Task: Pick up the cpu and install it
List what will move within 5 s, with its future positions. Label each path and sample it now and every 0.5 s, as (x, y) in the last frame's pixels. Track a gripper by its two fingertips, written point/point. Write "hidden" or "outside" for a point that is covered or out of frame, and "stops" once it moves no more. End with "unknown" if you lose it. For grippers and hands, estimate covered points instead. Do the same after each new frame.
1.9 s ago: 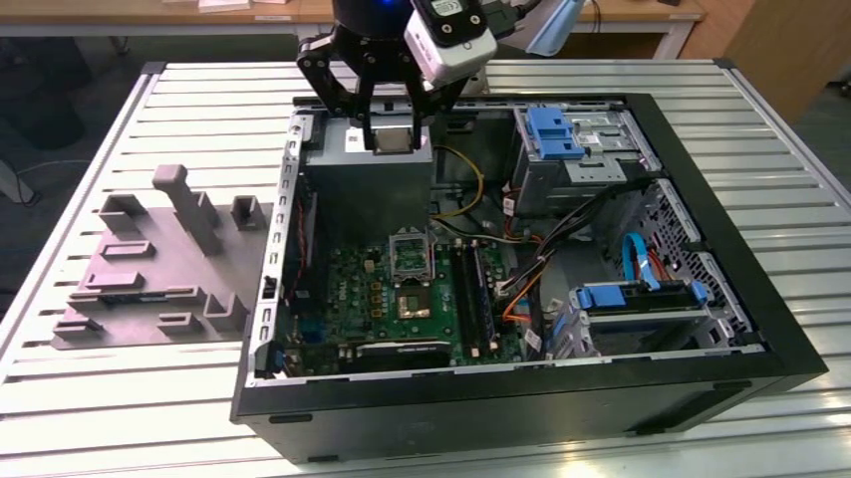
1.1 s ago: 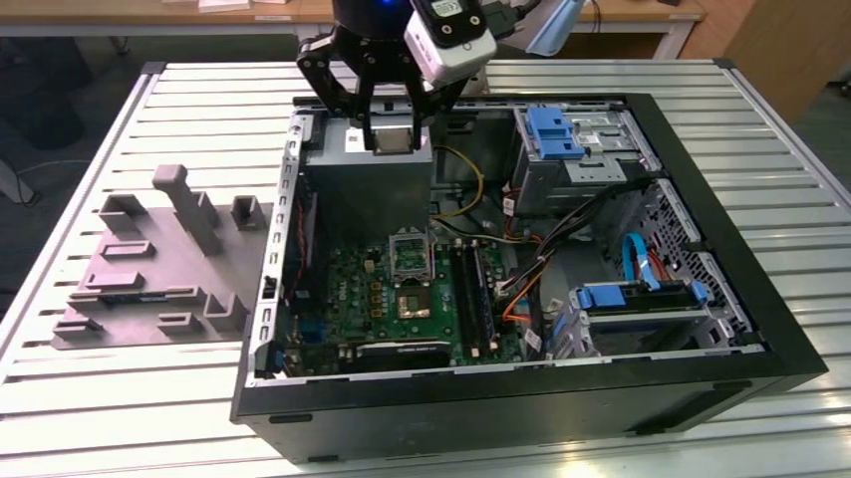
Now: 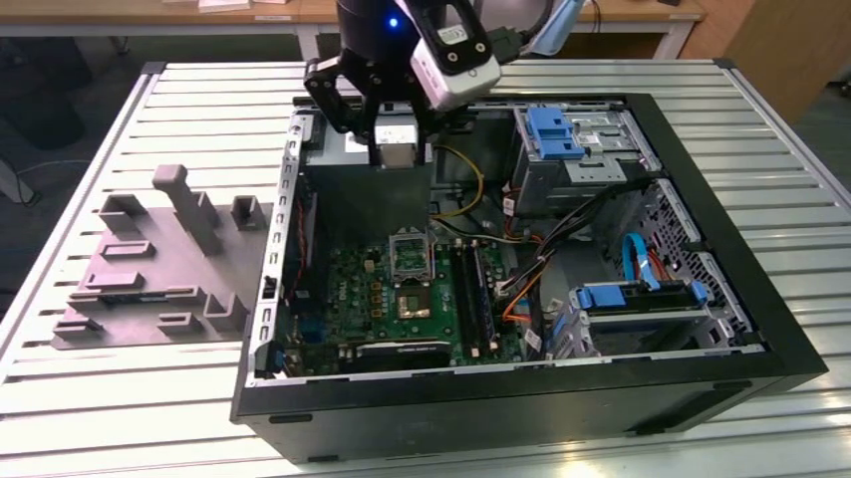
square silver CPU: (396, 155) (398, 159) (399, 161) (399, 163) (399, 164) (399, 166) (399, 169) (400, 172) (400, 175) (400, 179) (400, 182)
gripper: (421, 163)/(381, 166) (423, 168)/(383, 170) (423, 169)/(383, 171) (423, 170)/(384, 172) (423, 172)/(384, 175) (423, 175)/(384, 177) (423, 177)/(384, 179) (423, 179)/(385, 182) (423, 182)/(385, 185) (423, 186)/(385, 188) (423, 190)/(386, 192)

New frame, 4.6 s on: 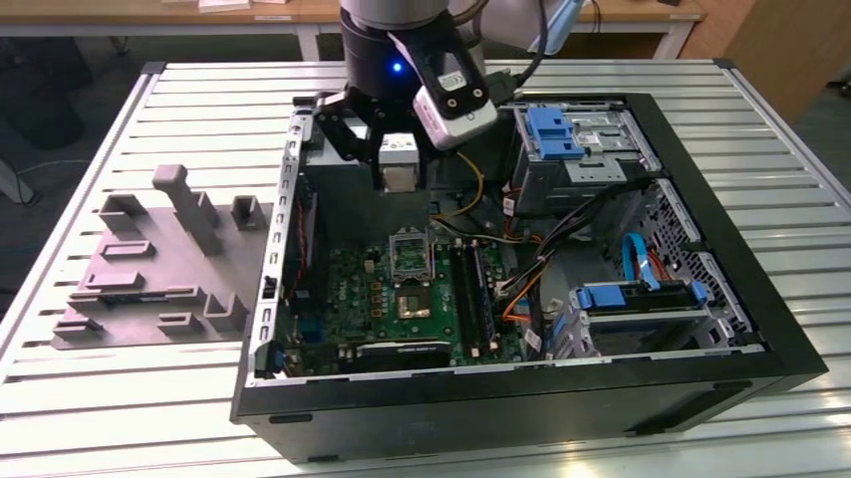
square silver CPU: (400, 179) (400, 183) (400, 187) (400, 189) (400, 192) (400, 194) (400, 197) (400, 200) stops
gripper: (423, 187)/(385, 189) (423, 190)/(386, 193) (423, 194)/(386, 196) (423, 197)/(386, 199) (423, 199)/(387, 201) (423, 202)/(387, 204) (423, 204)/(387, 207) (423, 207)/(388, 210) stops

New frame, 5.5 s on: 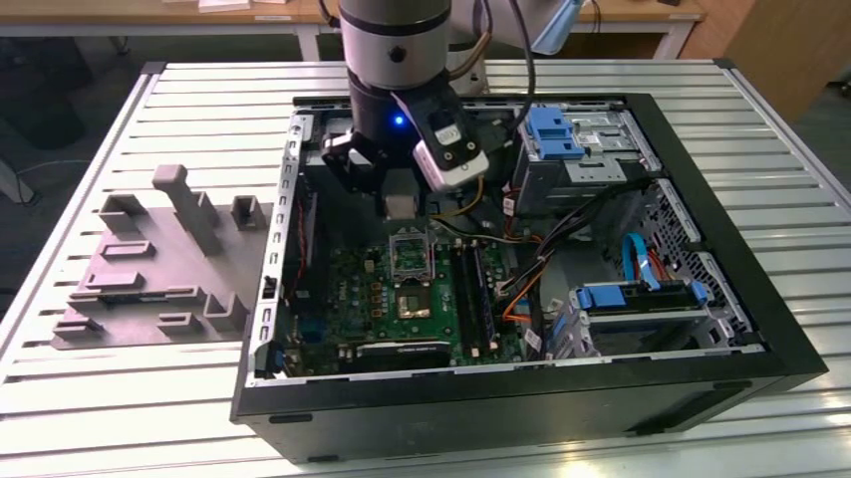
square silver CPU: (400, 207) (401, 211) (401, 215) (401, 219) (402, 224) (402, 231) (402, 238) (402, 244) stops
gripper: (423, 214)/(389, 216) (424, 218)/(389, 220) (424, 224)/(389, 226) (424, 227)/(390, 229) (424, 231)/(390, 233) (424, 236)/(391, 238) (424, 242)/(391, 244) (425, 253)/(392, 255) stops

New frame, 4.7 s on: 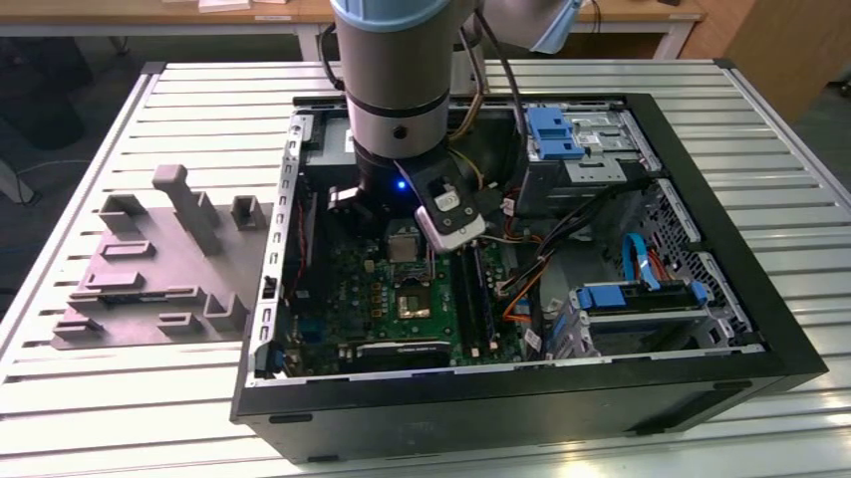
square silver CPU: (403, 248) (403, 250) (403, 255) (405, 264) (408, 267) (409, 273) (410, 279) (411, 284) (412, 287) stops
gripper: (426, 256)/(393, 259) (426, 256)/(393, 259) (426, 261)/(393, 264) (428, 271)/(394, 273) (431, 274)/(397, 276) (433, 278)/(400, 281) (433, 286)/(401, 288) (434, 291)/(401, 293) (434, 293)/(401, 296) stops

